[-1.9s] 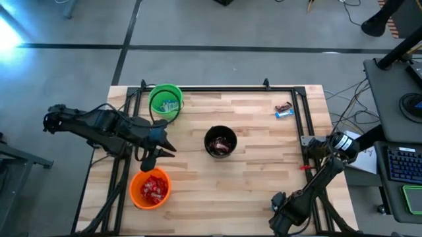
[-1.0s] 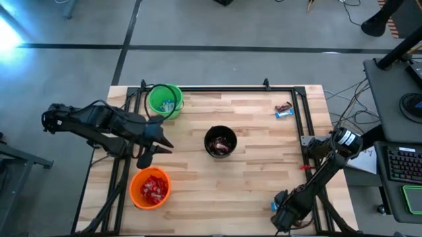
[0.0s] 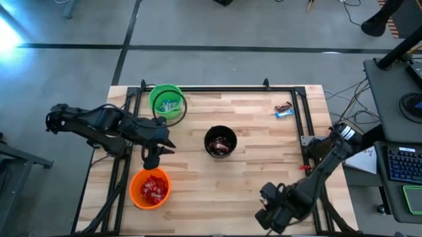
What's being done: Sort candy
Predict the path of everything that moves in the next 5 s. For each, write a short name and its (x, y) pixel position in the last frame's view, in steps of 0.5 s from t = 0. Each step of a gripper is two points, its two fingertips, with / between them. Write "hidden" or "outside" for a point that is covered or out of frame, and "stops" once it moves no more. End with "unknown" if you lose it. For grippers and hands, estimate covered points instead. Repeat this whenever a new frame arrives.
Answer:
brown wrapped candy: (264, 202) (235, 183) (214, 167) (203, 166) (200, 165) (200, 165) (200, 165) (198, 161) (205, 150) (212, 139) (218, 137)
robot's left gripper: (175, 148)/(174, 152) (183, 148)/(182, 156) (195, 151)/(193, 161) (200, 160)/(197, 169) (204, 162)/(201, 169) (202, 166)/(202, 167) (202, 166)/(201, 167) (197, 159)/(197, 159) (200, 133)/(200, 134) (210, 132)/(210, 133) (218, 128)/(217, 131)
robot's right gripper: (270, 210)/(271, 210) (241, 189)/(241, 188) (218, 171)/(219, 171) (204, 169)/(204, 169) (204, 168)/(204, 168) (203, 167)/(203, 167) (202, 169)/(203, 164) (208, 168)/(212, 159) (220, 163)/(225, 154) (220, 162)/(226, 153) (227, 156)/(234, 148)

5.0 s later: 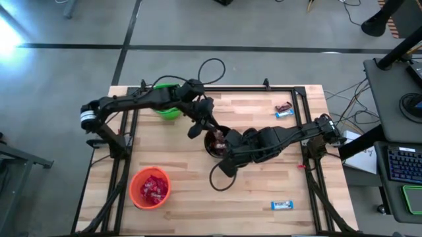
robot's left gripper: (218, 128)/(217, 131) (213, 130)/(211, 135) (205, 127)/(203, 132) (202, 127)/(200, 132) (202, 127)/(200, 132) (201, 128)/(198, 133) (200, 135)/(197, 139) (200, 127)/(196, 132) (200, 119)/(197, 123) stops
robot's right gripper: (227, 156)/(234, 148) (240, 159)/(247, 151) (260, 176)/(268, 168) (269, 191)/(278, 187) (270, 200)/(281, 199) (279, 206)/(289, 202) (285, 207)/(291, 199) (286, 208)/(290, 200) (287, 210)/(289, 200) (285, 212)/(286, 202) (283, 208)/(284, 198)

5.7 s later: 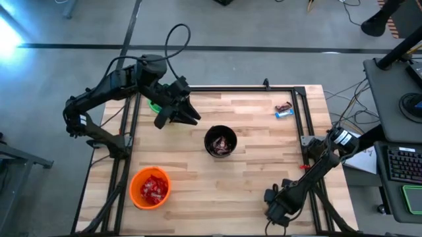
blue and white candy bar: hidden (265, 197) (252, 187) (226, 169) (213, 160) (208, 158) (206, 156) (205, 154) (202, 150) (196, 145) (186, 124)
robot's left gripper: (200, 120)/(197, 124) (199, 121)/(197, 125) (198, 125)/(195, 130) (200, 133)/(195, 141) (205, 145)/(199, 153) (211, 148)/(203, 155) (209, 149)/(201, 156) (207, 150)/(203, 154) (204, 152)/(203, 152) (196, 147)/(196, 147) (186, 126)/(186, 126)
robot's right gripper: (284, 205)/(284, 205) (274, 207)/(274, 207) (256, 196)/(256, 196) (225, 173)/(225, 173) (213, 166)/(213, 166) (210, 163)/(210, 163) (208, 161)/(208, 161) (206, 157)/(206, 157) (206, 154)/(206, 154) (206, 153)/(206, 151) (204, 138)/(205, 136)

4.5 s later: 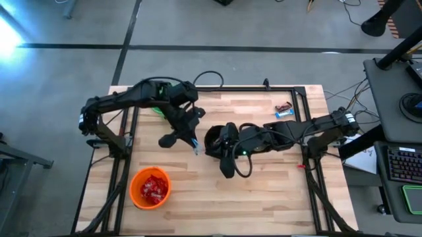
blue and white candy bar: (196, 145) (186, 124) (178, 108) (170, 92) (167, 89) (169, 102) stops
robot's left gripper: (196, 147)/(196, 147) (186, 126)/(186, 126) (181, 99)/(181, 99) (172, 83)/(172, 83) (164, 78)/(164, 80) (164, 78)/(166, 81) (176, 86)/(176, 89) stops
robot's right gripper: (206, 153)/(206, 151) (204, 138)/(205, 136) (217, 131)/(218, 129) (223, 131)/(226, 126) (230, 131)/(235, 123) (231, 126)/(236, 119) (246, 111)/(253, 106) (261, 101)/(269, 99) (266, 103)/(275, 104) (269, 103)/(276, 106) (276, 106)/(283, 109)

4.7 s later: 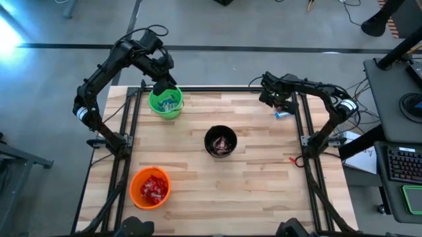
robot's right gripper: (272, 107)/(279, 110) (277, 104)/(283, 107) (277, 101)/(283, 105) (276, 102)/(282, 107) (278, 106)/(283, 111) (276, 100)/(281, 105) (276, 103)/(279, 106) (275, 103)/(275, 103) (272, 96)/(273, 96) (267, 96)/(268, 96) (258, 101)/(258, 101)

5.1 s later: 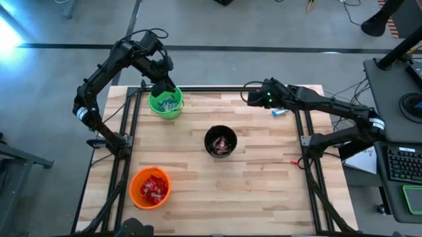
brown wrapped candy: hidden hidden hidden (222, 122) (218, 126) (218, 131) (219, 136) stops
robot's right gripper: (256, 100)/(256, 100) (240, 102)/(241, 102) (227, 106)/(227, 106) (221, 127)/(222, 126) (217, 134)/(218, 134) (215, 135)/(220, 132) (237, 118)/(244, 116) (251, 103)/(258, 103) (265, 97)/(271, 99) (271, 105)/(276, 107) (273, 106)/(279, 110)

